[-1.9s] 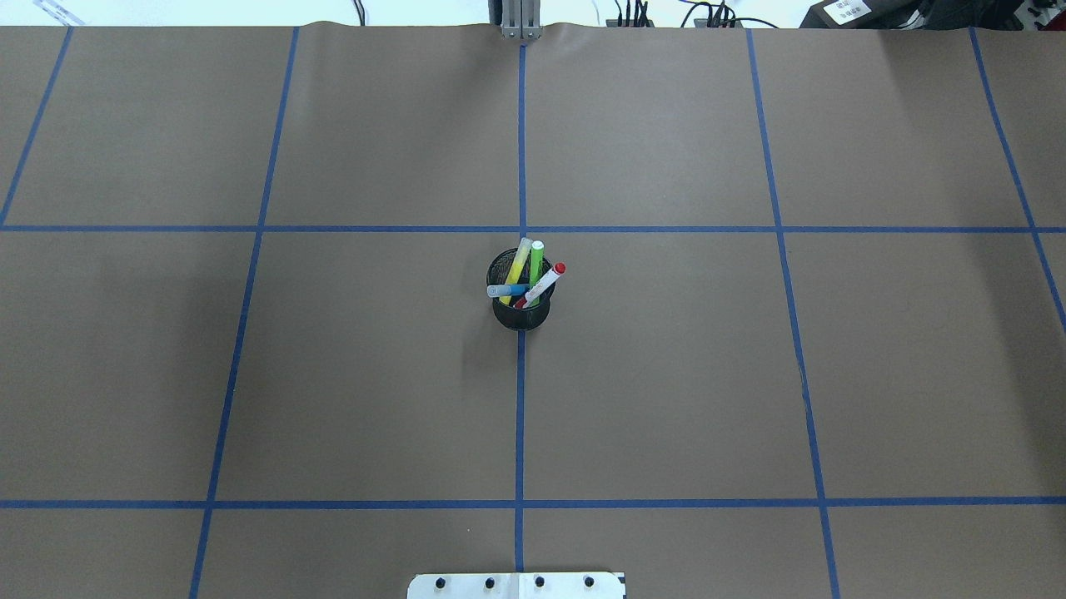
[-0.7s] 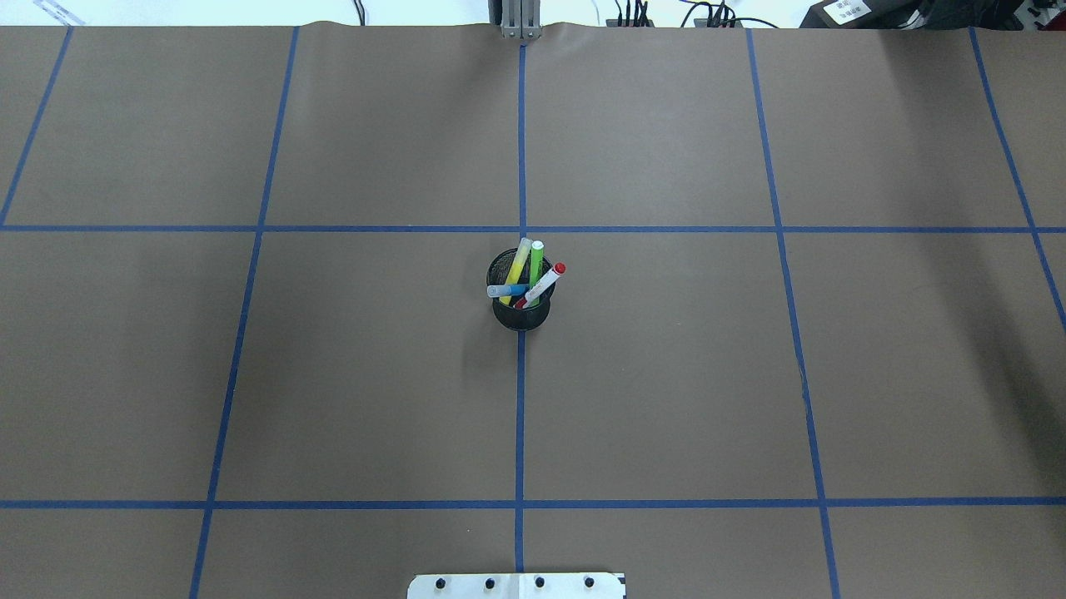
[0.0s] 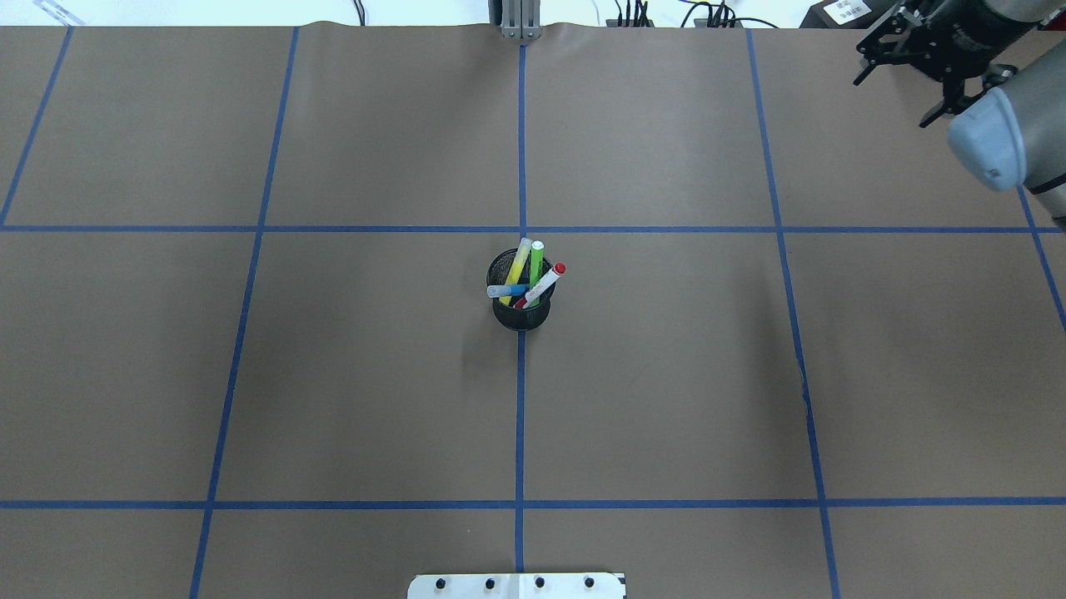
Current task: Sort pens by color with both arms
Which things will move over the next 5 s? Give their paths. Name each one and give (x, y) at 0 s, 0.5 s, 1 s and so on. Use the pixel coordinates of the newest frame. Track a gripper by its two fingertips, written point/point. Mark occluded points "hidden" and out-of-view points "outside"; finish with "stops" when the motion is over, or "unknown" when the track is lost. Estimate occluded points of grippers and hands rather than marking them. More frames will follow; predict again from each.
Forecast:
robot's left gripper: outside outside outside (14, 84)/(84, 82) (99, 112)/(168, 107) (147, 131)/(216, 123) (175, 147)/(243, 138) stops
robot's right gripper: (857, 83)/(918, 122) (708, 108)/(756, 159) (575, 151)/(620, 202) (495, 210)/(544, 259) (488, 235)/(532, 277) (487, 253)/(522, 285) (478, 290)/(511, 320) (479, 304)/(504, 326) (485, 291)/(510, 313) (484, 276)/(514, 302) (496, 268)/(524, 291)

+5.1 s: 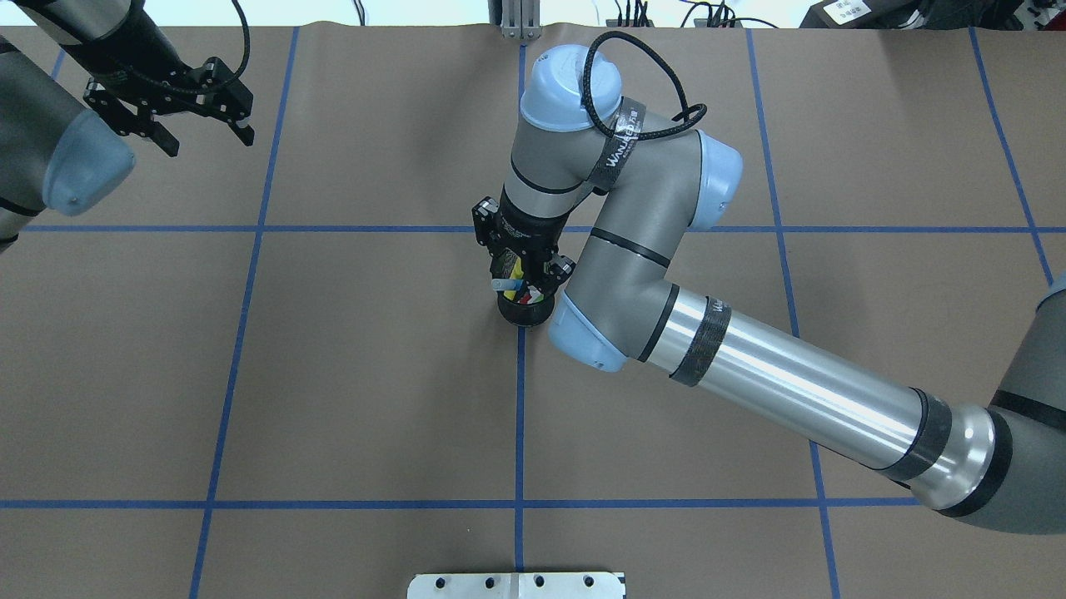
blue pen: (516, 286) (516, 287) (516, 288) (516, 288) (516, 288) (516, 288) (516, 288) (517, 283) (518, 268) (522, 250) (533, 229)
robot's left gripper: (180, 151)/(250, 142) (180, 151)/(249, 142) (180, 151)/(249, 142) (179, 151)/(249, 142) (179, 151)/(248, 142) (179, 151)/(249, 142) (179, 151)/(249, 142) (181, 149)/(251, 140) (212, 139)/(283, 125) (268, 136)/(341, 117) (306, 141)/(379, 117)
robot's right gripper: (496, 268)/(523, 290) (496, 269)/(516, 286) (500, 275)/(510, 283) (490, 268)/(518, 290) (493, 277)/(513, 292) (495, 281)/(512, 294) (497, 284)/(507, 291) (499, 280)/(509, 287) (499, 255)/(509, 263) (492, 247)/(501, 256) (504, 230)/(514, 241)

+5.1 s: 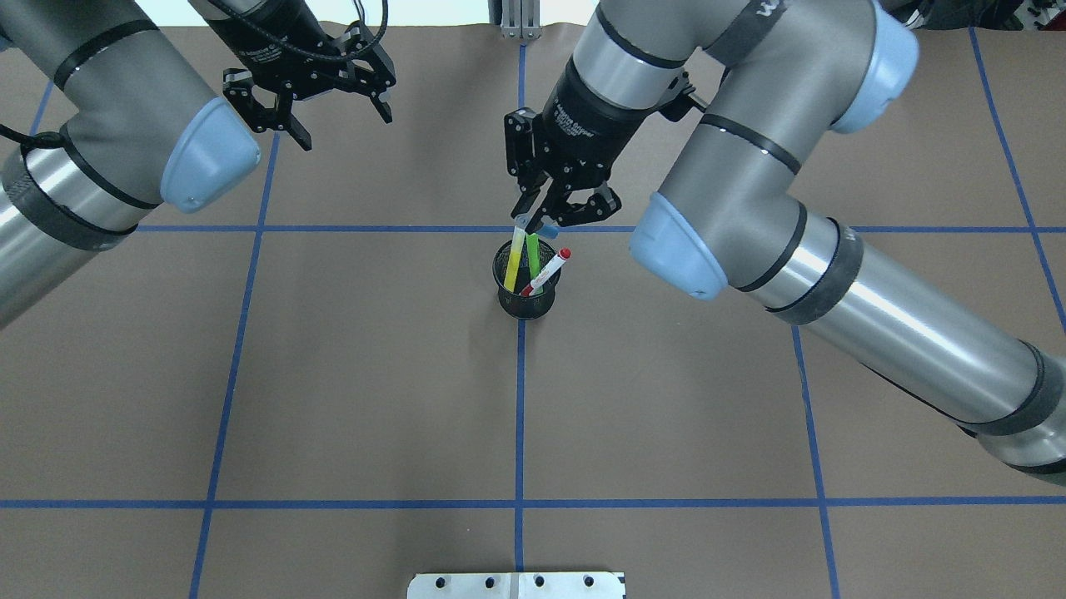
blue pen: (536, 223) (625, 187) (680, 164) (668, 167) (655, 171) (644, 192) (639, 206) stops
robot's left gripper: (314, 144)/(388, 119) (372, 166)/(445, 138) (451, 211)/(518, 179) (517, 251)/(570, 206) (543, 280)/(575, 222) (555, 297)/(573, 235) (559, 299)/(574, 238) (557, 290)/(569, 238) (553, 277)/(563, 235) (552, 269)/(559, 237) (554, 261)/(557, 246)
robot's right gripper: (520, 216)/(531, 227) (621, 161)/(633, 170) (700, 167)/(713, 170) (713, 140)/(724, 140) (674, 157)/(685, 158) (640, 190)/(651, 191) (640, 208)/(651, 208) (641, 209)/(660, 210) (648, 173)/(706, 184) (707, 130)/(765, 150) (743, 140)/(800, 163)

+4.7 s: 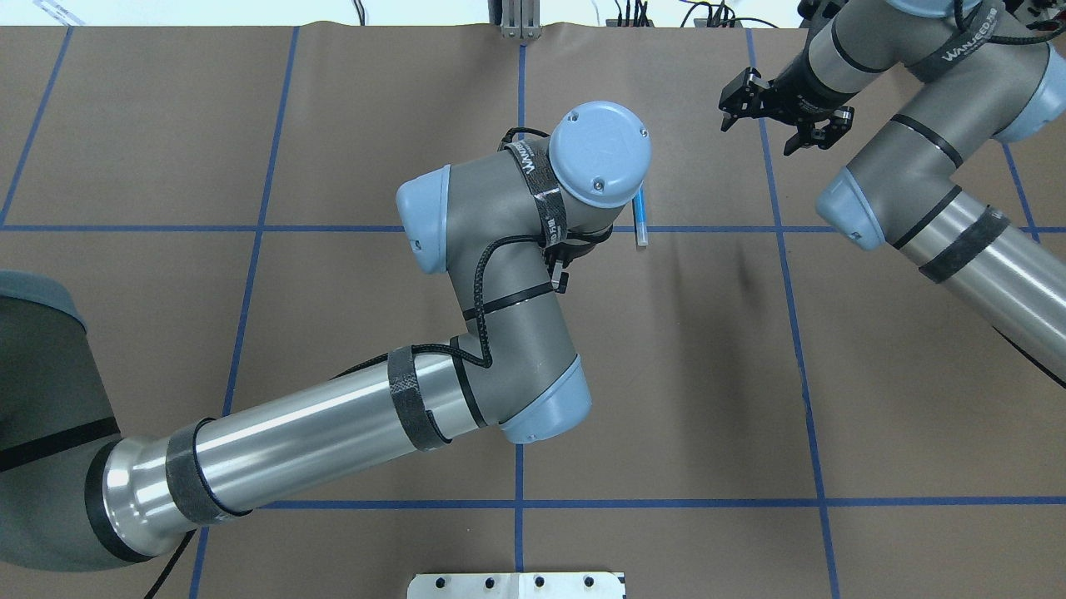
red and white marker: hidden hidden hidden hidden (560, 243) (573, 221) hidden hidden (606, 133) (603, 155) (604, 174)
robot's left gripper: (553, 265)/(558, 241) (556, 259)/(559, 247) (564, 256)/(567, 243) (567, 249)/(570, 237) (572, 242)/(577, 228) (597, 220)/(604, 206) (641, 167)/(649, 154) (646, 138)/(655, 126) (613, 137)/(622, 127) (602, 166)/(612, 157) (599, 189)/(609, 182)
robot's right gripper: (725, 127)/(783, 149) (749, 145)/(807, 169) (749, 147)/(807, 171) (741, 142)/(800, 166) (737, 138)/(796, 163) (737, 136)/(797, 160) stops

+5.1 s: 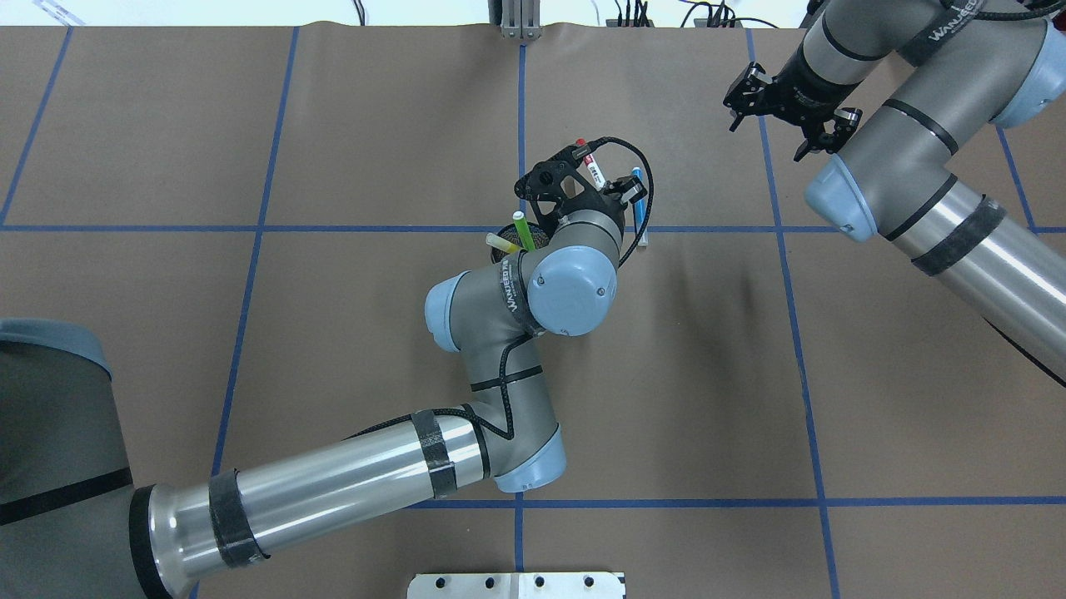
red and white marker: (605, 180) (618, 202) (621, 205) (621, 205) (621, 205) hidden hidden (621, 205) (621, 205) hidden hidden
robot's left gripper: (600, 192)/(610, 186) (593, 198)/(631, 180) (574, 172)/(640, 147) (444, 131)/(513, 98) (264, 144)/(342, 123) (147, 154)/(228, 145) (92, 171)/(175, 168) (40, 171)/(126, 176) (7, 168)/(90, 178) outside/(33, 177) outside/(2, 161)
robot's right gripper: (735, 128)/(794, 155) (734, 127)/(793, 155) (734, 127)/(792, 155) (719, 130)/(777, 159) (604, 159)/(655, 200) (553, 205)/(602, 247) (541, 214)/(591, 257) (561, 170)/(607, 214) (547, 167)/(591, 209) (510, 198)/(555, 237) (513, 212)/(554, 248)

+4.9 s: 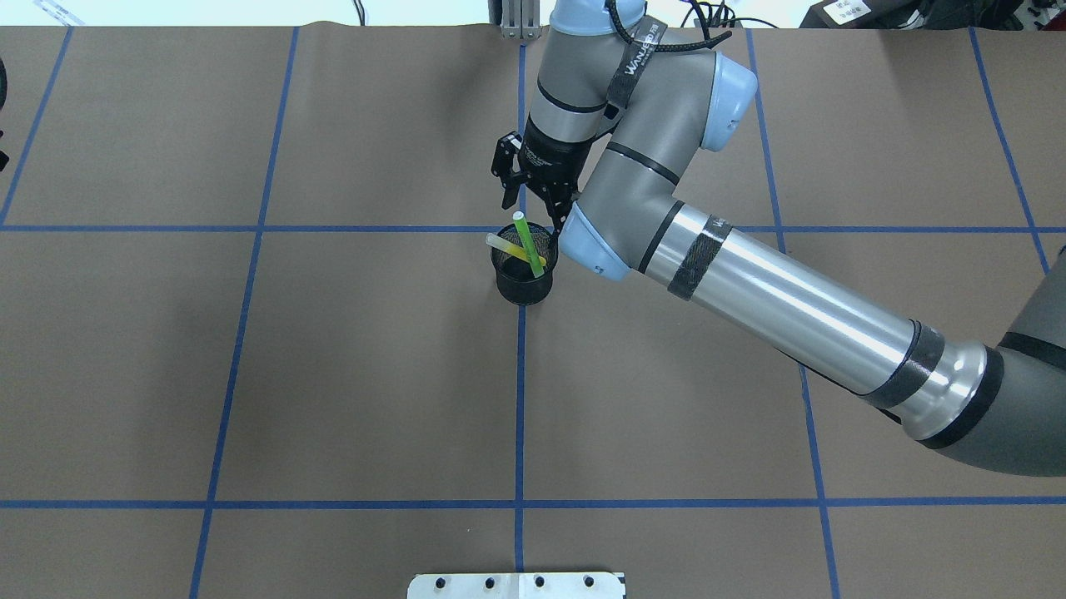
green pen: (528, 245) (530, 245) (533, 245) (536, 247) (538, 248) (541, 253) (543, 258) (543, 258) (541, 260) (545, 251) (560, 227)
robot's left gripper: outside/(2, 166) outside/(23, 139) outside/(38, 122) (2, 94)/(75, 91) (33, 91)/(105, 84) (38, 91)/(110, 83) (59, 95)/(131, 86) (189, 142)/(253, 121) (305, 202)/(361, 173) (412, 271)/(463, 238) (469, 314)/(518, 284)
robot's right gripper: (510, 207)/(552, 243) (513, 216)/(554, 251) (517, 223)/(548, 250) (520, 226)/(550, 252) (529, 224)/(559, 249) (536, 227)/(561, 249) (544, 234)/(563, 251) (545, 236)/(561, 250) (545, 239)/(554, 247) (547, 229)/(557, 238) (566, 198)/(576, 207)

